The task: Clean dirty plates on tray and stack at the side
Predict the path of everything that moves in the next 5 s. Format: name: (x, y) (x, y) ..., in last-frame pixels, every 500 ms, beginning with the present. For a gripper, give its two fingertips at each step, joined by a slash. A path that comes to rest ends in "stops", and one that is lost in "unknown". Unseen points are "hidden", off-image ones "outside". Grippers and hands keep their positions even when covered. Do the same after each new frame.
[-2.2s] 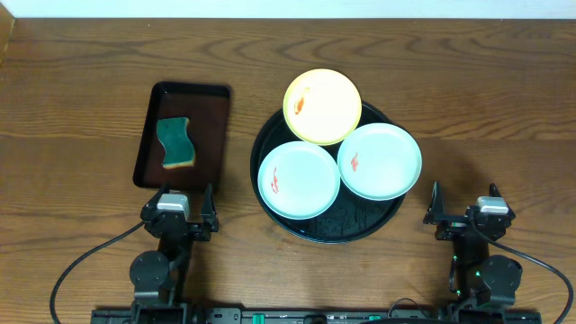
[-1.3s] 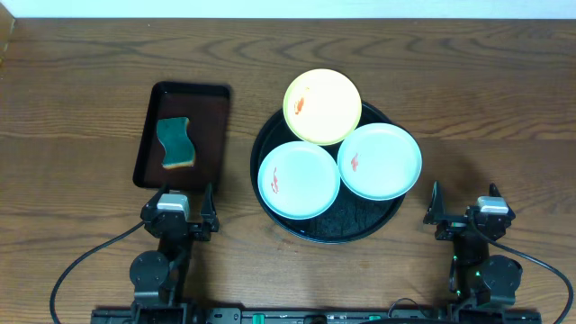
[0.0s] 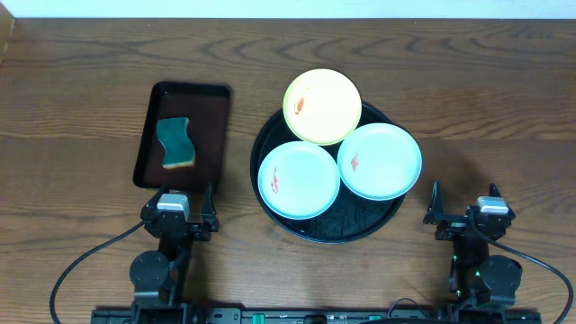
robot's left gripper: (174, 175)/(215, 182) (174, 175)/(215, 182) (174, 175)/(215, 182) (174, 175)/(215, 182) (180, 178)/(215, 180) (183, 180)/(214, 179) (192, 179)/(223, 181) (171, 163)/(214, 172) (157, 117)/(200, 118) (136, 118)/(179, 104) (152, 124)/(190, 111)

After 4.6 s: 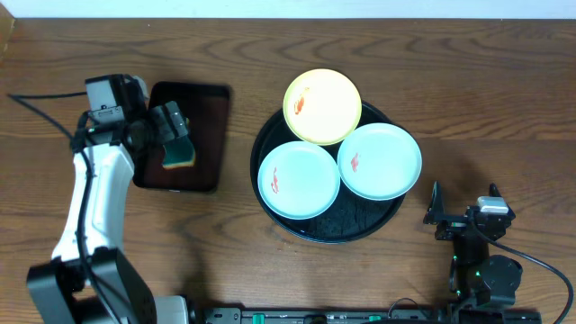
green and yellow sponge: (176, 142) (176, 142) (176, 142) (176, 142) (173, 132) (172, 123) (172, 114) (169, 104) (171, 102) (180, 113) (189, 107)
robot's left gripper: (145, 117)/(186, 103) (154, 131)/(191, 117) (159, 131)/(196, 120) (169, 131)/(191, 124) (173, 119)/(176, 118) (173, 90)/(176, 88) (179, 108)/(183, 107) (162, 78)/(166, 76) (173, 87)/(176, 86) (170, 71)/(174, 70) (185, 109)/(188, 108)

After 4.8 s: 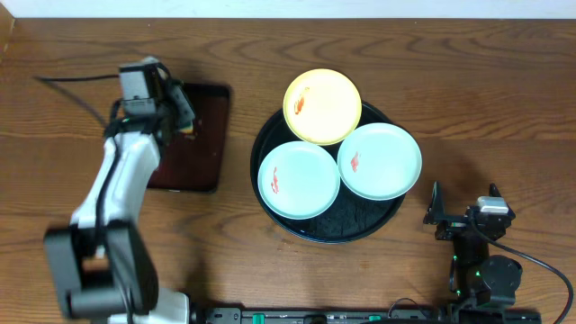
green and yellow sponge: (181, 108) (200, 107) (219, 105) (240, 111) (270, 142) (301, 173) (307, 179) stops
robot's left gripper: (178, 85)/(181, 84) (160, 67)/(164, 66) (187, 102)/(190, 101) (271, 97)/(274, 97) (315, 163)/(318, 162) (308, 170)/(331, 162) (301, 152)/(332, 144) (297, 160)/(329, 152) stops
robot's right gripper: (438, 183)/(489, 186) (438, 183)/(489, 186) (438, 183)/(489, 186) (438, 183)/(489, 186) (438, 183)/(489, 186) (438, 183)/(489, 186) (438, 183)/(489, 186) (438, 183)/(489, 186) (438, 183)/(489, 186) (413, 188)/(453, 177) (411, 198)/(445, 174)

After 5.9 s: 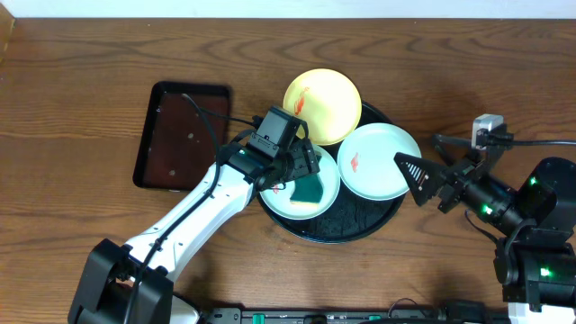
robot's left gripper: (296, 160)/(328, 152) (296, 160)/(328, 152) (296, 160)/(328, 152) (296, 160)/(328, 152) (298, 157)/(330, 149) (296, 164)/(321, 158) (298, 164)/(318, 160) stops
robot's right gripper: (398, 155)/(430, 138) (394, 156)/(432, 152) (344, 150)/(384, 143) (344, 138)/(381, 133) (349, 144)/(381, 142) (347, 143)/(382, 141) (349, 129)/(362, 128) (323, 138)/(336, 136) (325, 153)/(336, 151) (323, 156)/(332, 153) (327, 158)/(328, 158)

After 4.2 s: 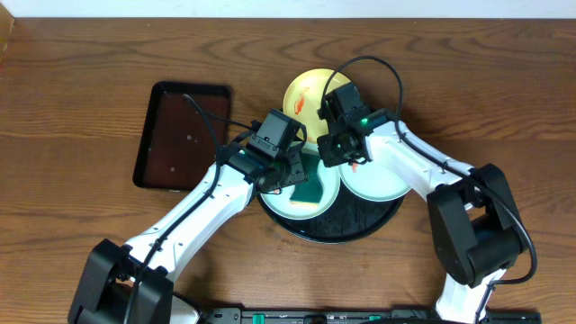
green and yellow sponge: (307, 179) (304, 176) (300, 173) (299, 173) (300, 176) (300, 176) (302, 175) (290, 170) (274, 162) (275, 161) hidden
light blue plate: (379, 163) (378, 168) (377, 173) (377, 175) (377, 175) (377, 175) (377, 175) (377, 178) (376, 181) stops
yellow plate: (322, 106) (327, 106) (333, 106) (335, 106) (334, 106) (334, 106) (334, 106) (337, 107) (340, 108) stops
robot's left gripper: (297, 166)/(317, 161) (297, 166)/(317, 161) (297, 166)/(317, 161) (291, 155)/(314, 158) (294, 162)/(315, 166) (303, 167)/(324, 172) (314, 171)/(317, 172) (295, 166)/(298, 166) (267, 156)/(270, 156) (275, 138)/(278, 137) (281, 163)/(284, 162)
robot's right gripper: (323, 155)/(334, 152) (324, 156)/(331, 154) (326, 157)/(326, 157) (324, 157)/(324, 157) (326, 160)/(326, 160) (324, 159)/(324, 159) (325, 159)/(325, 159) (327, 163)/(327, 163) stops

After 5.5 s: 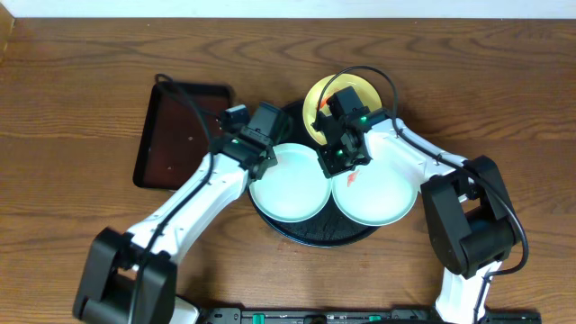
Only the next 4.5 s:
light blue plate: (291, 183) (291, 183) (291, 183) (291, 184) (297, 178) (303, 170) (307, 150) (312, 134) stops
robot's left gripper: (256, 147)/(259, 146) (288, 166)/(291, 165) (259, 160)/(261, 159) (230, 158)/(233, 157) (183, 148)/(186, 147) (190, 149)/(193, 148) stops
robot's right gripper: (324, 168)/(324, 168) (326, 168)/(326, 168) (326, 168)/(326, 168) (326, 172)/(326, 172) (330, 165)/(330, 165) (343, 151)/(343, 151) (333, 133)/(333, 133) (341, 122)/(341, 122) (338, 124)/(338, 124) (336, 126)/(336, 126)

